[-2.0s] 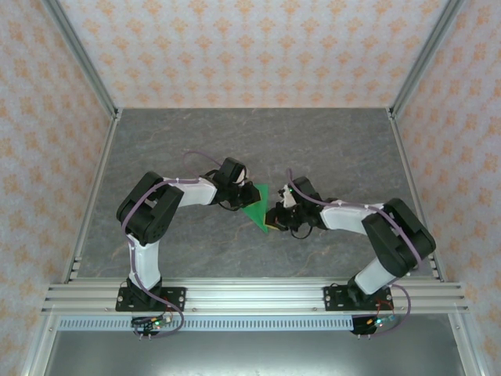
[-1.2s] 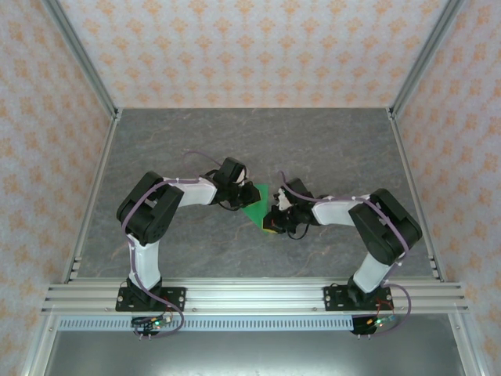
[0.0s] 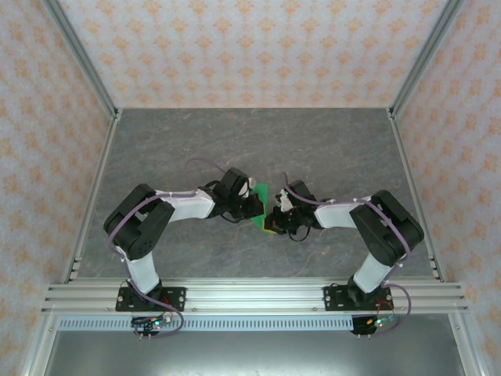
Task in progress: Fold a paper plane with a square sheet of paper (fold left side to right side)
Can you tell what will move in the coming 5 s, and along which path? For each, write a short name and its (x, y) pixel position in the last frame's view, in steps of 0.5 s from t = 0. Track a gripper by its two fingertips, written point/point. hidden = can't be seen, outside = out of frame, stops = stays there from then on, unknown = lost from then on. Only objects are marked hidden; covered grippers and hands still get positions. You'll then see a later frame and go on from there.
green paper sheet: (256, 202) (256, 202) (256, 202) (256, 202) (256, 202) (257, 203) (258, 204) (259, 204) (259, 201) (253, 166) (251, 164)
robot's left gripper: (263, 213)/(264, 212) (263, 214)/(263, 214) (261, 210)/(262, 209) (259, 198)/(259, 198) (254, 188)/(255, 187) (238, 173)/(245, 170) (238, 196)/(248, 192) (255, 196)/(263, 192) (263, 184)/(264, 184) (251, 149)/(252, 149) (249, 148)/(250, 147)
robot's right gripper: (265, 229)/(265, 229) (265, 230)/(265, 230) (265, 230)/(265, 231) (265, 231)/(266, 231) (265, 231)/(265, 231) (265, 230)/(265, 230) (273, 207)/(282, 208) (287, 209)/(297, 212) (287, 204)/(304, 212) (279, 183)/(285, 191) (261, 177)/(263, 181)

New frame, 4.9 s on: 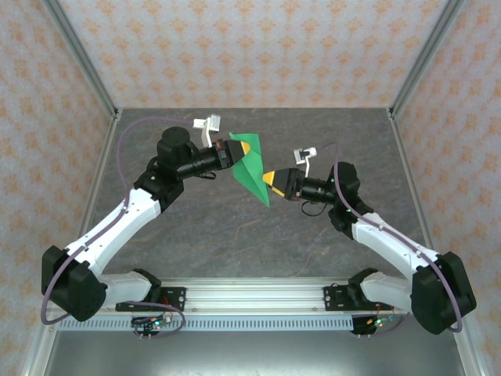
green paper sheet: (250, 164) (252, 167) (255, 172) (273, 188) (268, 196) (268, 204) (268, 204) (269, 204) (267, 203) (263, 204) (261, 206)
robot's left gripper: (249, 147)/(249, 147) (251, 148)/(252, 148) (244, 155)/(254, 152) (183, 171)/(202, 167) (161, 179)/(182, 172) (175, 185)/(196, 175) (225, 193)/(242, 185) (245, 203)/(259, 196) (264, 194)/(265, 194) (255, 184)/(255, 184) (257, 194)/(257, 194)
robot's right gripper: (264, 178)/(266, 183) (258, 176)/(259, 177) (259, 183)/(260, 183) (275, 196)/(276, 196) (273, 202)/(274, 201) (260, 222)/(273, 209) (265, 197)/(293, 193) (278, 198)/(299, 204) (285, 196)/(301, 207) (274, 186)/(285, 192) (270, 190)/(276, 195)

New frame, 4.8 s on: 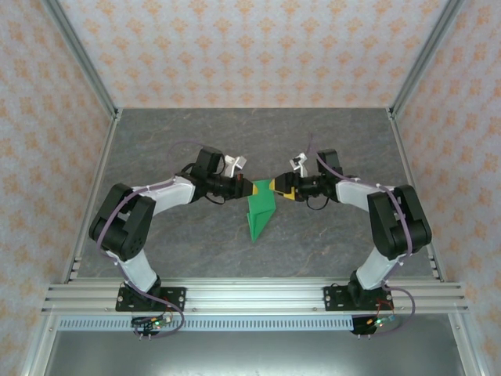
robot's left gripper: (257, 192)/(257, 192) (257, 195)/(257, 195) (256, 196)/(256, 196) (254, 196)/(257, 196) (226, 180)/(242, 180) (231, 214)/(248, 222) (249, 228)/(265, 239) (259, 227)/(275, 238) (257, 223)/(271, 232) (256, 225)/(266, 231) (258, 227)/(263, 231)
robot's right gripper: (270, 187)/(278, 193) (269, 193)/(274, 197) (271, 197)/(273, 199) (273, 197)/(273, 197) (277, 199)/(277, 199) (276, 197)/(276, 197) (276, 199)/(276, 199) stops

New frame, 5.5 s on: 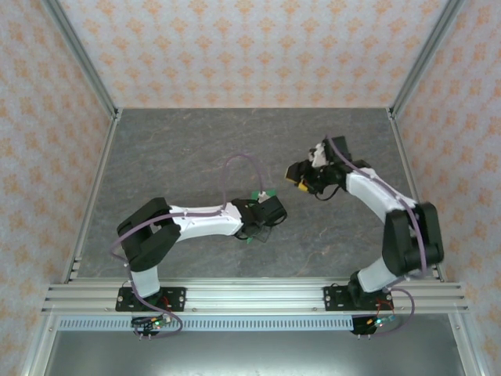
green paper sheet: (260, 213) (269, 206) (272, 205) stops
robot's left gripper: (258, 226)/(258, 226) (270, 220)/(271, 221) (278, 222)/(279, 222) (278, 220)/(279, 220) (280, 219)/(280, 219) (280, 220)/(280, 219) (276, 222)/(280, 221) (259, 205)/(267, 201) (265, 205)/(269, 202) (268, 205)/(271, 203) (269, 207)/(272, 204)
robot's right gripper: (286, 178)/(295, 185) (299, 198)/(311, 205) (290, 203)/(300, 210) (282, 205)/(290, 212) (277, 202)/(284, 209) stops

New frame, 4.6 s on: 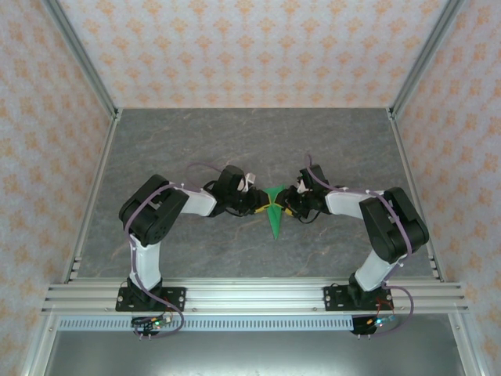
robot's right gripper: (276, 204)/(283, 209) (276, 204)/(283, 209) (276, 204)/(283, 209) (276, 202)/(283, 208) (276, 190)/(288, 201) (271, 185)/(283, 196) stops

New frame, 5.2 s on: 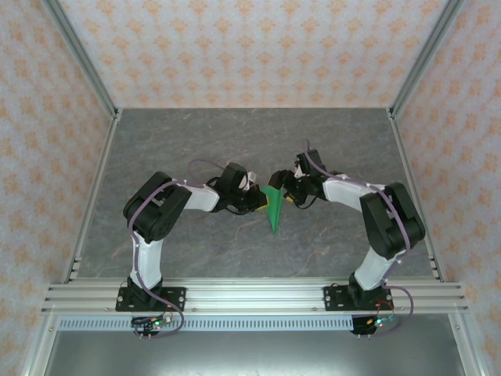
robot's left gripper: (268, 204)/(268, 204) (268, 204)/(268, 204) (268, 204)/(268, 204) (268, 204)/(268, 204) (266, 204)/(271, 201) (272, 209)/(272, 208) (280, 219)/(280, 219) (280, 221)/(280, 221) stops
robot's right gripper: (271, 185)/(284, 196) (275, 194)/(276, 194) (274, 200)/(274, 200) (275, 201)/(275, 201) (276, 203)/(276, 203) (276, 203)/(276, 203) (276, 203)/(276, 203) (276, 203)/(276, 203) (276, 203)/(276, 203) (275, 202)/(275, 202) (275, 207)/(275, 207)

